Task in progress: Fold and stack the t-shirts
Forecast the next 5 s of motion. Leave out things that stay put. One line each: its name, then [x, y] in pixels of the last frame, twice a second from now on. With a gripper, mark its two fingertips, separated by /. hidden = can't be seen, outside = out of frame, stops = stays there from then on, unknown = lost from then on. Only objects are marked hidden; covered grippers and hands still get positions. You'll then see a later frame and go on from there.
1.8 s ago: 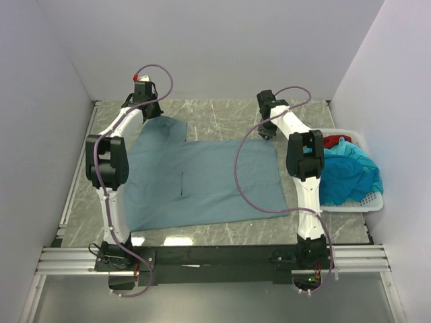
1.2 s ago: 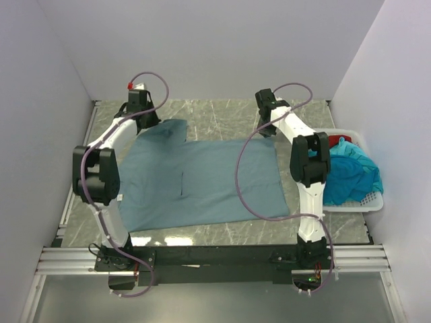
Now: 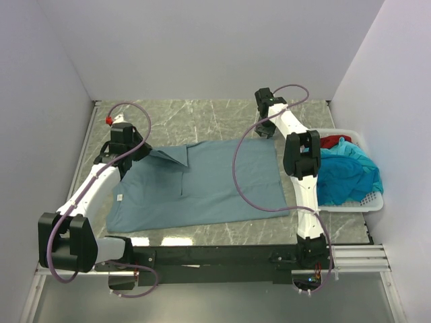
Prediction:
grey-blue t-shirt: [199, 184] [199, 184] [199, 184] [199, 184] [199, 184] [199, 186] [198, 190] stops
robot's left gripper: [150, 147]/[150, 147] [149, 144]/[149, 144] [149, 144]/[149, 144] [149, 143]/[149, 143] [148, 144]/[148, 144] [141, 147]/[141, 147] [132, 163]/[132, 163] [135, 188]/[135, 188] [124, 202]/[133, 180] [136, 189]/[149, 170] [143, 189]/[156, 172]
robot's right gripper: [261, 136]/[268, 138] [263, 139]/[270, 141] [264, 141]/[267, 142] [260, 140]/[265, 142] [263, 142]/[263, 142] [268, 140]/[268, 140] [273, 151]/[273, 151] [274, 174]/[278, 175] [262, 171]/[275, 174] [195, 191]/[205, 187] [222, 171]/[237, 170]

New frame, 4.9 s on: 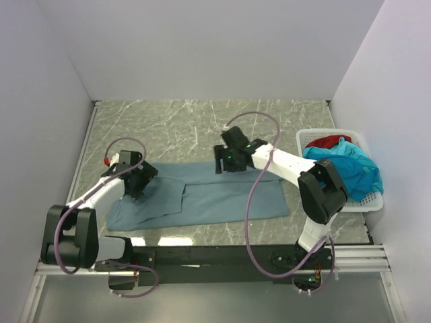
grey-blue t-shirt: [197, 194] [200, 179] [206, 172] [207, 171] [207, 171] [207, 171] [207, 171] [207, 171] [207, 159] [207, 150] [207, 145]
robot's left gripper: [142, 192]/[156, 175] [155, 148]/[168, 133] [204, 118]/[216, 106] [209, 104]/[221, 93] [180, 157]/[196, 147] [166, 228]/[182, 216] [174, 233]/[175, 232] [175, 232]/[175, 232] [189, 199]/[189, 199] [184, 166]/[184, 166] [182, 150]/[182, 150]
robot's right gripper: [216, 173]/[231, 171] [228, 190]/[243, 188] [207, 231]/[219, 222] [208, 202]/[223, 194] [229, 200]/[245, 196] [232, 224]/[247, 223] [233, 230]/[246, 231] [236, 235]/[237, 235] [227, 197]/[227, 197] [230, 165]/[230, 165] [231, 151]/[231, 151]

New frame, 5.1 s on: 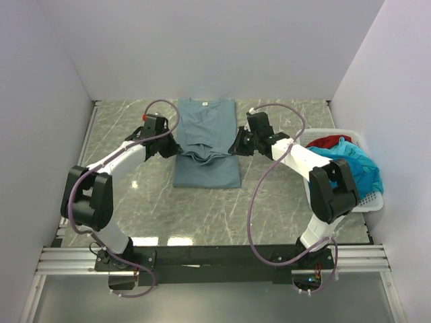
grey-blue t-shirt: [207, 145] [207, 145] [207, 145] [207, 145] [207, 145] [208, 150] [209, 170] [209, 158] [206, 151] [204, 147] [205, 144]
robot's left gripper: [181, 150]/[181, 150] [179, 152]/[181, 151] [167, 153]/[183, 141] [167, 186]/[182, 175] [175, 184]/[179, 181] [179, 190]/[179, 190] [177, 214]/[177, 214] [174, 165]/[174, 165] [169, 136]/[169, 136] [169, 120]/[169, 120] [174, 118]/[174, 117]
robot's right gripper: [230, 151]/[230, 151] [232, 150]/[235, 151] [231, 149]/[246, 154] [232, 182]/[245, 186] [234, 184]/[239, 185] [239, 192]/[239, 192] [249, 208]/[249, 208] [249, 164]/[249, 164] [243, 141]/[243, 141] [238, 126]/[238, 126] [237, 120]/[237, 120]

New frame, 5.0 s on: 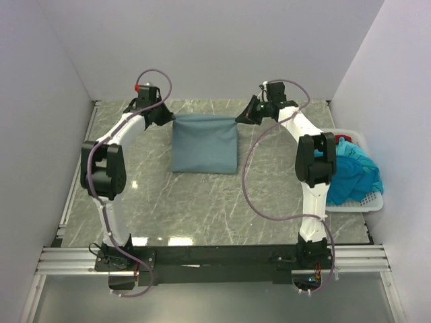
grey-blue t-shirt: [205, 144] [206, 144] [206, 144] [206, 144] [205, 144] [193, 148] [168, 151] [140, 146] [128, 142] [124, 140] [121, 140]
robot's left gripper: [173, 118]/[174, 117] [165, 123]/[181, 112] [167, 134]/[184, 125] [174, 143]/[182, 140] [180, 141]/[180, 141] [167, 148]/[167, 148] [136, 156]/[136, 156] [112, 143]/[112, 143] [100, 134]/[100, 134] [96, 138]/[96, 138] [90, 143]/[97, 137]
robot's right gripper: [236, 121]/[236, 121] [238, 115]/[247, 122] [239, 142]/[251, 148] [257, 147]/[272, 152] [265, 155]/[282, 158] [266, 157]/[283, 161] [265, 158]/[282, 161] [267, 158]/[283, 161] stops

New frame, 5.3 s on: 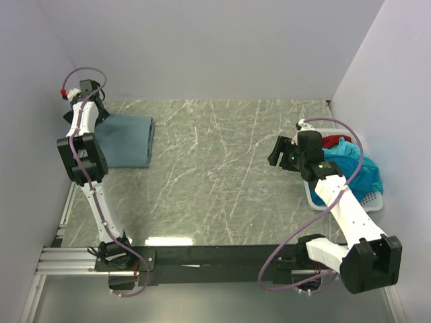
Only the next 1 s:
robot's left gripper: [84, 135]/[100, 123] [117, 116]/[137, 101] [141, 165]/[160, 153]

